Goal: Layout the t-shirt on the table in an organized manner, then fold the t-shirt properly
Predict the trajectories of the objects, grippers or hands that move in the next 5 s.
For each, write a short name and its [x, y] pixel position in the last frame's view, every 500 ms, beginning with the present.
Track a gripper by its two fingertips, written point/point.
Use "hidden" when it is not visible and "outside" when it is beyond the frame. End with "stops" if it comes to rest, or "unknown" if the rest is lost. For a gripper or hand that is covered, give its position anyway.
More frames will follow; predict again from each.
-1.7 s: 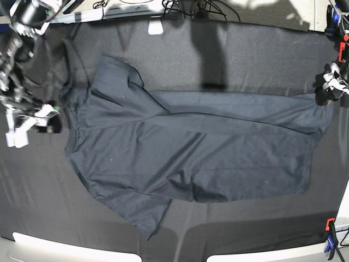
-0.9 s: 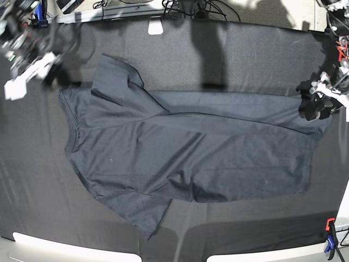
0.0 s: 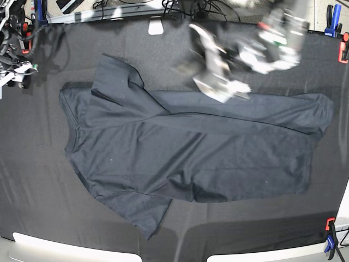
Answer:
robot's left gripper: [177, 79]/[168, 65] [137, 82]/[127, 68] [114, 72]/[107, 59] [121, 93]/[115, 80] [120, 109]/[113, 97] [117, 106]/[117, 106] [123, 151]/[123, 151] [147, 174]/[147, 174] [152, 184]/[142, 176] [122, 168]/[115, 157] [133, 175]/[128, 164]
robot's right gripper: [27, 90]/[15, 89] [33, 89]/[22, 88] stops

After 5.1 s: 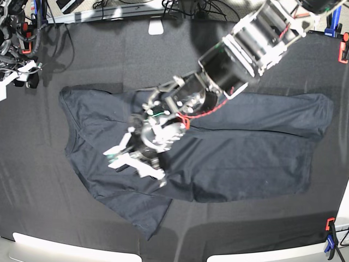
robot's left gripper: [139, 173]/[135, 162] [141, 169]/[138, 160] [137, 165]/[136, 165] [139, 167]/[138, 167] [175, 118]/[175, 117] [182, 103]/[182, 103] [186, 100]/[185, 99] [208, 119]/[199, 108] [297, 122]/[289, 111] [314, 98]/[310, 87] [322, 109]/[318, 99]
robot's right gripper: [34, 90]/[22, 89] [34, 89]/[22, 89] [34, 89]/[23, 88] [34, 89]/[23, 88] [33, 96]/[21, 95] [31, 105]/[20, 104] [32, 104]/[21, 104] [33, 104]/[22, 104] [37, 105]/[25, 106] stops

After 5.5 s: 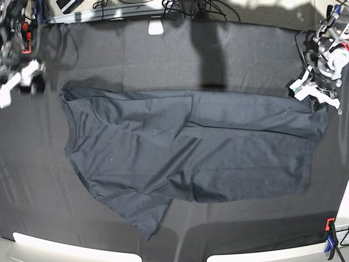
dark grey t-shirt: [187, 147] [187, 147] [187, 147] [187, 147] [187, 147] [186, 147] [186, 148] [185, 148] [184, 139] [184, 119] [184, 109]
robot's left gripper: [307, 103]/[306, 102] [307, 108]/[307, 107] [305, 118]/[304, 117] [305, 117]/[305, 116] [305, 117]/[305, 116] [306, 117]/[306, 116] [306, 117]/[306, 116] [312, 117]/[311, 116] [317, 94]/[316, 94] [316, 60]/[315, 59] [311, 53]/[310, 52]
robot's right gripper: [40, 94]/[29, 95] [41, 87]/[26, 95] [68, 54]/[58, 64] [71, 67]/[61, 80] [90, 93]/[80, 106] [100, 89]/[92, 102] [94, 97]/[87, 109] [86, 97]/[85, 98] [86, 76]/[86, 77] [80, 54]/[80, 55] [75, 48]/[74, 48]

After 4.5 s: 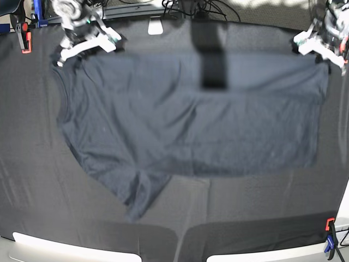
dark grey t-shirt: [184, 119] [184, 109] stops
robot's left gripper: [316, 60]/[315, 59] [311, 53]/[310, 52] [321, 60]/[316, 48] [324, 86]/[316, 73] [333, 141]/[320, 135] [321, 159]/[310, 160] [306, 155]/[296, 156] [298, 152]/[297, 152] stops
robot's right gripper: [80, 54]/[80, 55] [75, 48]/[74, 48] [84, 40]/[81, 44] [79, 71]/[75, 76] [84, 127]/[64, 134] [94, 148]/[76, 151] [95, 148]/[76, 151] [93, 167]/[74, 170] [98, 172]/[84, 170] [96, 168]/[82, 166] [92, 160]/[78, 159]

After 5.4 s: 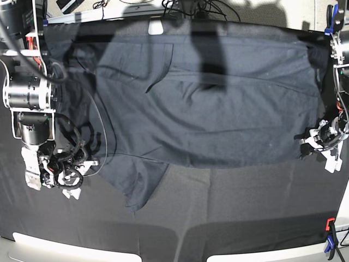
dark grey t-shirt: [184, 106] [185, 109] [187, 111] [187, 100] [184, 92] stops
robot's left gripper: [298, 152]/[297, 152] [304, 167]/[304, 168] [324, 164]/[324, 164] [330, 134]/[330, 134] [322, 120]/[322, 120] [327, 111]/[316, 112] [344, 137]/[332, 137] [335, 143]/[322, 143] stops
robot's right gripper: [88, 157]/[87, 157] [81, 167]/[81, 167] [75, 162]/[75, 162] [70, 137]/[69, 137] [56, 107]/[55, 107] [65, 103]/[50, 107] [80, 146]/[65, 147] [111, 173]/[98, 174] [117, 172]/[104, 173] [123, 166]/[110, 167] [115, 167]/[115, 167]

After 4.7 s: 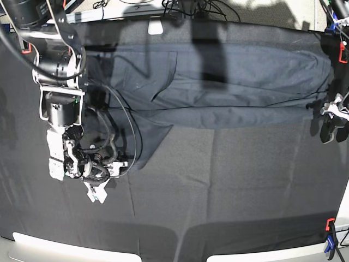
robot's left gripper: [335, 142]/[322, 142] [335, 142]/[322, 142] [335, 142]/[322, 142] [335, 142]/[322, 142] [334, 139]/[321, 139] [334, 139]/[321, 139] [334, 139]/[321, 139] [332, 134]/[319, 134] stops
robot's right gripper: [122, 166]/[111, 167] [112, 178]/[112, 178] [124, 152]/[124, 153] [139, 98]/[138, 99] [167, 73]/[167, 74] [174, 59]/[162, 74] [134, 99]/[119, 110] [109, 79]/[96, 88] [92, 76]/[79, 82] [129, 101]/[114, 109] [176, 104]/[163, 114]

